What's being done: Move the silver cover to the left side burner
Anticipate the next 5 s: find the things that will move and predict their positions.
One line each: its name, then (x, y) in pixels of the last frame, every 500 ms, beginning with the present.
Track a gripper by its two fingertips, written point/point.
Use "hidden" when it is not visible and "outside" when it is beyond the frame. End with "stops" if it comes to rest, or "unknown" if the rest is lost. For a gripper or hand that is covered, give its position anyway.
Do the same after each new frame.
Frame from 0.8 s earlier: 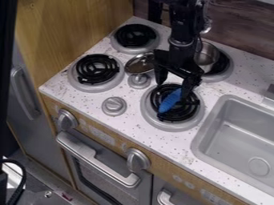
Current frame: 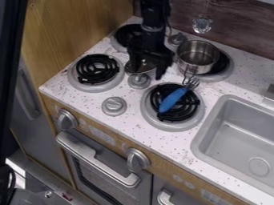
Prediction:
silver pot lid: (143, 63) (144, 62) (145, 62) (147, 59) (152, 54) (153, 55) (153, 56) (153, 57) (154, 57) (153, 58) (147, 58)
black robot gripper: (135, 70)/(158, 79) (132, 68)/(154, 75) (128, 66)/(150, 70) (132, 65)/(152, 69) (137, 65)/(156, 69) (136, 65)/(156, 70) (136, 63)/(158, 68) (137, 62)/(159, 68) (141, 52)/(165, 57) (143, 56)/(164, 62) (138, 56)/(156, 61)

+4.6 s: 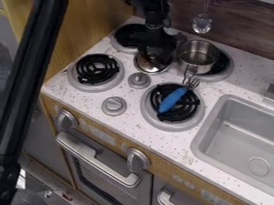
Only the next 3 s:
silver pot lid: (153, 58) (145, 58) (137, 57) (129, 57) (110, 63) (107, 64) (105, 65)
black robot gripper: (144, 57)/(164, 63) (137, 56)/(154, 61) (130, 55)/(143, 58) (123, 54)/(133, 56) (106, 62)/(115, 63) (98, 61)/(113, 63) (94, 52)/(116, 57)

